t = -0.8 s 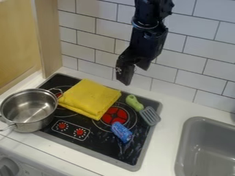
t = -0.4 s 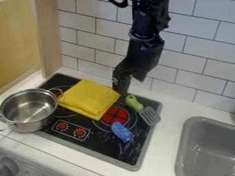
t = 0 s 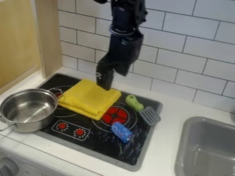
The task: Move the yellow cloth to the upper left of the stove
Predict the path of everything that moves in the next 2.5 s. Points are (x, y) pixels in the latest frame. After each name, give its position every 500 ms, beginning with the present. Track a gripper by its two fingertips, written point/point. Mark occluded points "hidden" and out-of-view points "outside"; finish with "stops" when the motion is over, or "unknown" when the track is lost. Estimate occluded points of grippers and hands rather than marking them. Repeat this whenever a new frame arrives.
yellow cloth: (90, 98) (90, 98) (90, 98) (89, 97) (78, 93) (62, 87)
black robot gripper: (106, 90)/(124, 76) (92, 93)/(108, 79) (90, 108)/(105, 95) (90, 107)/(104, 94) (77, 103)/(91, 90) (61, 96)/(74, 84)

